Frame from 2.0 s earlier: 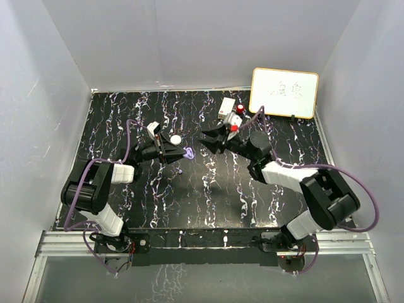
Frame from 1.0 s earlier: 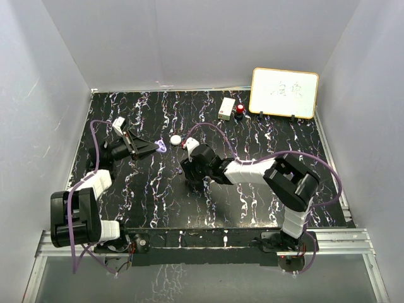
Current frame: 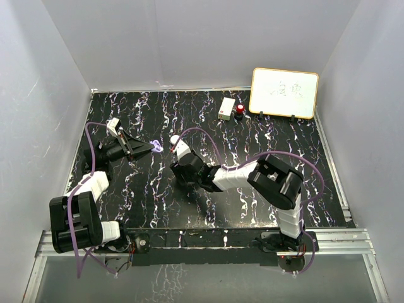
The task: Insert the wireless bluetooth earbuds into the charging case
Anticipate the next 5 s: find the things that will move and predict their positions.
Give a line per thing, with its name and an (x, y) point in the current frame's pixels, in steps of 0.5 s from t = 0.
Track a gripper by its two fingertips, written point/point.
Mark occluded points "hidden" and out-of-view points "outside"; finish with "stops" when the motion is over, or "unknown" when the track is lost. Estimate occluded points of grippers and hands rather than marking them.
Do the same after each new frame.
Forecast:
robot's right gripper: (178, 174)/(189, 165) (184, 167)/(196, 159) (198, 154)/(211, 149) (199, 156)/(212, 150) (191, 163)/(204, 156) (189, 162)/(202, 155) (189, 160)/(202, 154) (200, 157)/(213, 151) (195, 161)/(206, 156) (190, 161)/(201, 156) (184, 163)/(195, 157)

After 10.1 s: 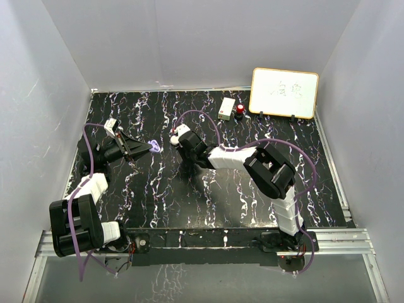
purple charging case: (154, 146) (156, 147) (158, 148) (160, 149) (171, 152) (178, 155) (182, 157) (186, 158) (189, 160) stops
purple earbud: hidden hidden hidden hidden hidden hidden hidden (194, 140) (193, 149) (192, 152) (192, 154)
robot's left gripper: (152, 147)/(152, 145) (152, 147)/(151, 145) (152, 148)/(152, 146) (158, 149)/(157, 148) (170, 152)/(170, 151) (176, 156)/(176, 154) (182, 158)/(182, 156) (185, 159)/(185, 157) (187, 160)/(187, 158) (189, 161)/(189, 159) (190, 162)/(190, 160)
robot's right gripper: (185, 160)/(188, 158) (187, 160)/(190, 158) (194, 151)/(197, 149) (197, 140)/(200, 138) (200, 135)/(203, 133) (198, 135)/(201, 133) (196, 136)/(198, 134) (192, 140)/(194, 137) (191, 150)/(192, 146) (190, 153)/(191, 149) (189, 154)/(191, 151)

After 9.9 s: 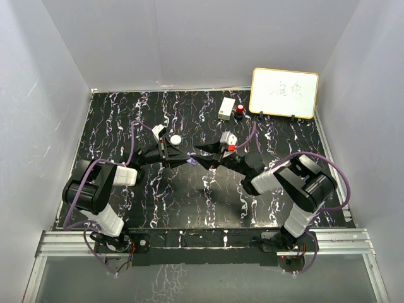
purple charging case: (192, 159) (193, 158) (193, 148) (195, 148) (197, 148) (197, 148) (197, 146) (198, 148) (196, 159) (195, 151) (195, 142)
purple earbud: (193, 154) (194, 155) (194, 146) (196, 145) (198, 145) (198, 145) hidden hidden hidden hidden hidden
robot's left gripper: (191, 159)/(191, 157) (191, 158)/(191, 156) (192, 148)/(192, 146) (194, 148)/(194, 146) (195, 148)/(195, 146) (196, 148)/(195, 146) (196, 147)/(195, 145) (196, 149)/(196, 147) (194, 160)/(194, 158) (192, 151)/(194, 149) (193, 144)/(195, 142)
robot's right gripper: (190, 155)/(194, 146) (198, 132)/(208, 123) (216, 164)/(233, 154) (205, 165)/(222, 151) (193, 154)/(211, 140) (194, 152)/(212, 139) (196, 148)/(215, 136) (211, 141)/(233, 135) (219, 140)/(242, 137) (221, 143)/(244, 140) (225, 143)/(249, 141)

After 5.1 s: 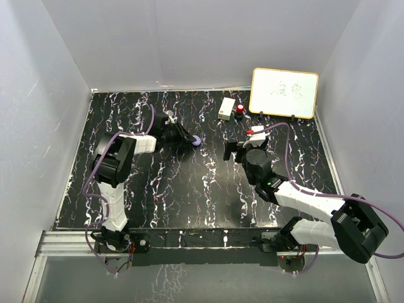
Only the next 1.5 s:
robot's left gripper: (193, 142)/(195, 140) (183, 141)/(195, 133) (145, 125)/(165, 116) (118, 149)/(138, 136)
robot's right gripper: (226, 142)/(249, 141) (226, 142)/(249, 140) (228, 146)/(251, 147) (240, 145)/(261, 153)

